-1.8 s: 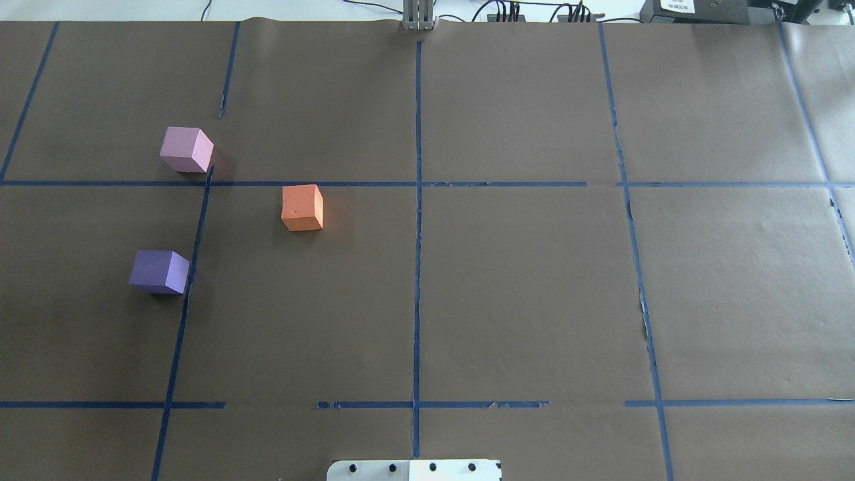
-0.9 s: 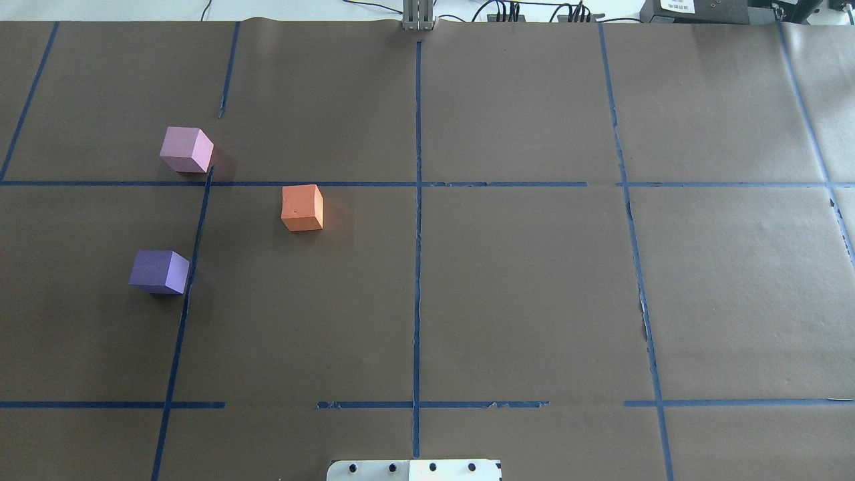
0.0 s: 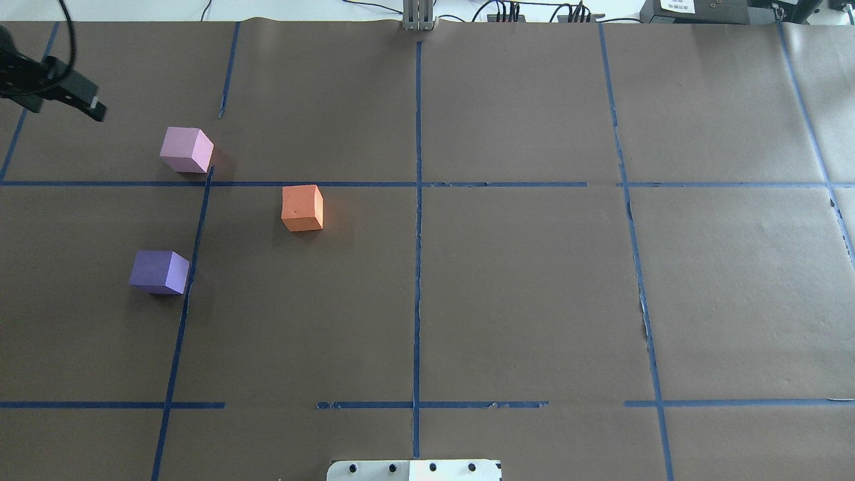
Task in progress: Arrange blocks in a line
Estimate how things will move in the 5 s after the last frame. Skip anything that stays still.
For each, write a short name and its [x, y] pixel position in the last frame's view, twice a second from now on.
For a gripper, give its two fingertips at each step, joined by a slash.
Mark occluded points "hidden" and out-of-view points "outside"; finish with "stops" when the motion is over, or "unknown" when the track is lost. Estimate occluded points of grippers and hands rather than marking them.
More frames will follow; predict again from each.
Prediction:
orange block: [302, 208] [302, 208] [302, 208] [302, 208] [302, 208] [302, 208] [302, 208] [299, 205] [284, 191] [238, 180] [193, 190]
robot's left gripper: [39, 107]/[98, 116] [207, 173]/[262, 181] [263, 201]/[314, 205] [275, 199]/[324, 200] [277, 206]/[326, 204] [284, 213]/[331, 210] [283, 211]/[329, 208] [286, 210]/[322, 208] [272, 189]/[302, 187] [223, 178]/[254, 180] [180, 190]/[208, 192]

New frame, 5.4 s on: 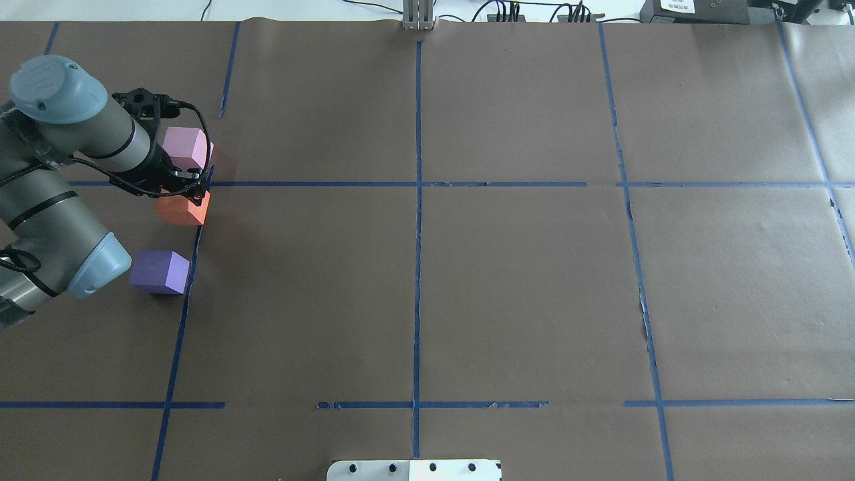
robot's left gripper: [171, 202]/[199, 204] [162, 201]/[190, 203] [157, 199]/[184, 201] [155, 199]/[182, 201] [141, 193]/[190, 198] [121, 158]/[172, 165] outside/[53, 99] outside outside outside outside

